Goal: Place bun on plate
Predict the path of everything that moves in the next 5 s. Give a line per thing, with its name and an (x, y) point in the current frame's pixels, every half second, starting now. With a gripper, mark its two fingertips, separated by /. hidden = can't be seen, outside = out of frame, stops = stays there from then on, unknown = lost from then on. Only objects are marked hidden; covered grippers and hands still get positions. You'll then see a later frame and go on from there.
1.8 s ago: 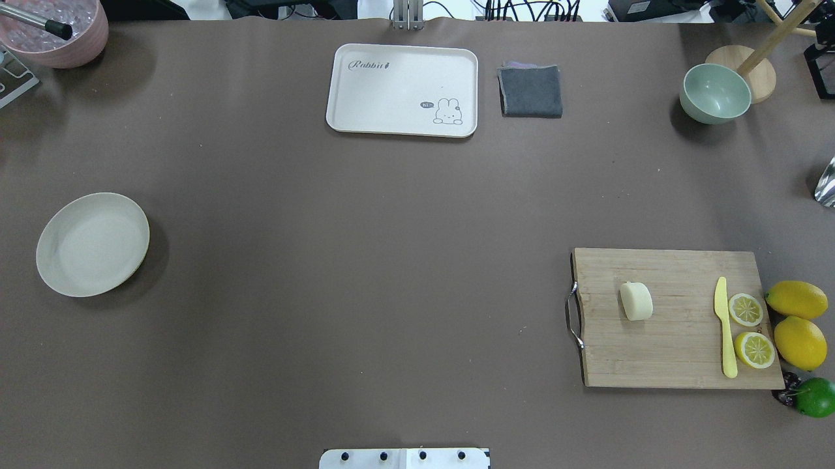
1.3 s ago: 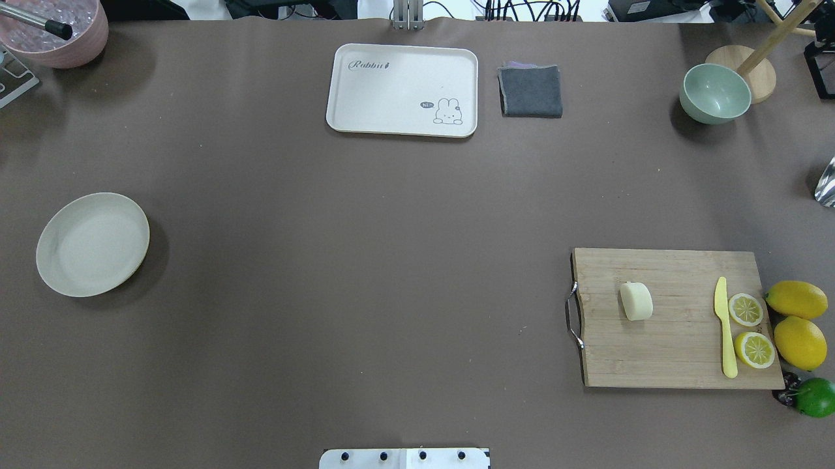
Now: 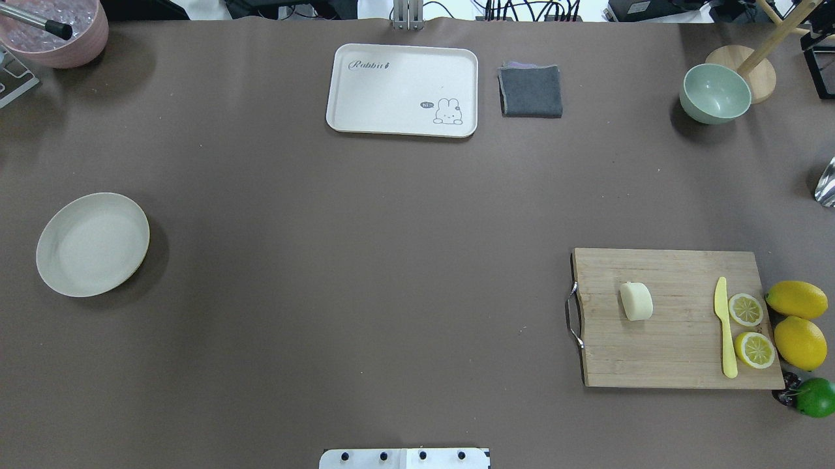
round white plate: (93, 244) (93, 244) (93, 244) (93, 244) (93, 244) (93, 244) (93, 244) (106, 237) (124, 227) (194, 169) (284, 129)
robot's left gripper: outside outside outside/(26, 78) (3, 142)/(39, 148) (36, 182)/(66, 190) (41, 198)/(69, 207) (58, 206)/(72, 211) (67, 214)/(75, 217) (83, 204)/(84, 205) (146, 149)/(147, 149) (232, 118)/(234, 118)
robot's right gripper: (803, 45)/outside (802, 41)/outside (793, 51)/outside (792, 52)/outside (789, 50)/outside (789, 52)/outside (790, 54)/outside (788, 50)/outside (784, 51)/outside (777, 56)/(829, 55) (755, 65)/(806, 63)

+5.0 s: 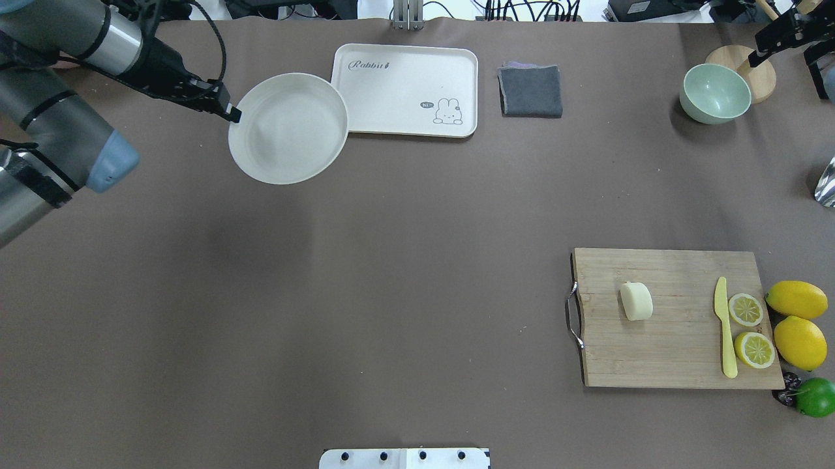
round white plate: (288, 128) (363, 163) (405, 211) (411, 231) stops
robot's left gripper: (237, 119)/(238, 119) (310, 149)/(312, 150) (353, 200)/(355, 201) (352, 211)/(366, 214) (305, 159)/(345, 164) (235, 92)/(277, 93) (180, 59)/(223, 61) (169, 60)/(212, 63) (164, 57)/(208, 60) (156, 52)/(200, 55) (153, 53)/(198, 56)
robot's right gripper: (755, 66)/(805, 64) (746, 67)/(797, 64) (737, 68)/(786, 64) (729, 62)/(778, 59) (708, 74)/(755, 68) (678, 136)/(723, 131) (647, 220)/(694, 217) (624, 271)/(674, 266) (622, 287)/(671, 279) (617, 299)/(663, 290) (625, 302)/(646, 298)

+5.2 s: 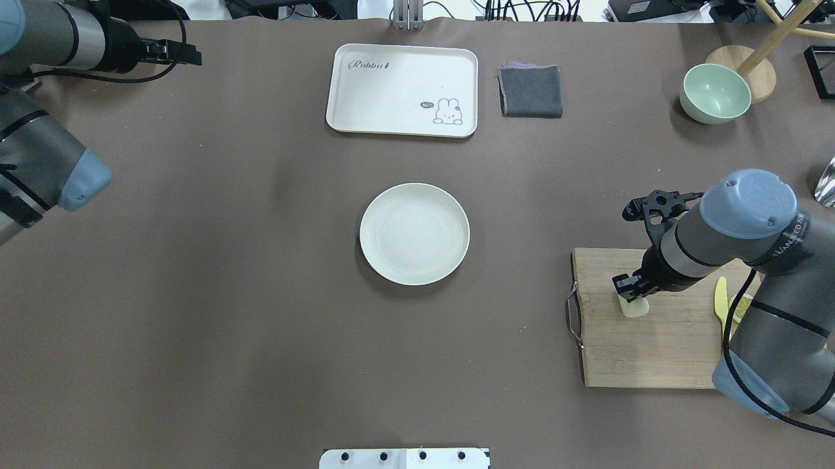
white steamed bun: (633, 298) (609, 238) (562, 192) (514, 192) (467, 206) (420, 219) (405, 225) (391, 231) (384, 234) stops
robot's left gripper: (153, 54)/(198, 57) (162, 57)/(205, 61) (173, 63)/(215, 67) (186, 58)/(227, 62) (186, 52)/(227, 56) (180, 50)/(221, 54) (175, 53)/(217, 56) (133, 44)/(177, 46) (32, 5)/(81, 6) outside outside
robot's right gripper: (628, 298)/(635, 297) (612, 248)/(618, 247) (542, 180)/(547, 179) (466, 170)/(471, 169) (425, 198)/(429, 197) (400, 213)/(424, 206) (387, 215)/(433, 202) (434, 151)/(482, 144) (554, 78)/(600, 72) (657, 42)/(705, 39) (764, 36)/(815, 33)

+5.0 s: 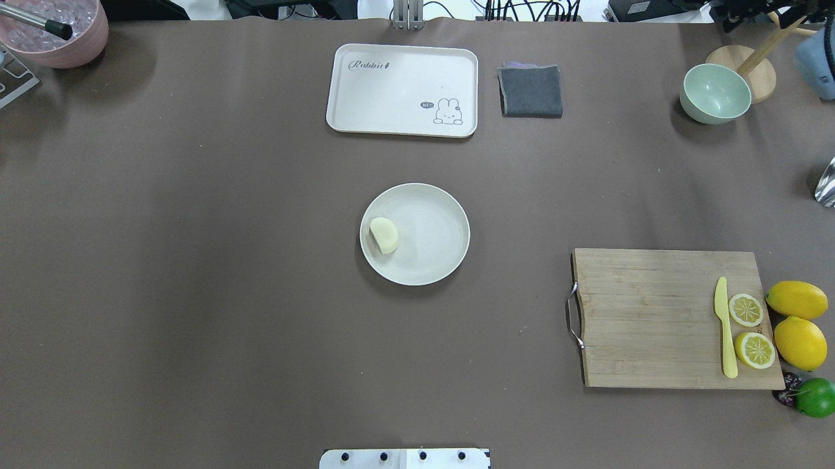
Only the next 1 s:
robot's right gripper: (768, 37)/(819, 35) (828, 71)/outside outside

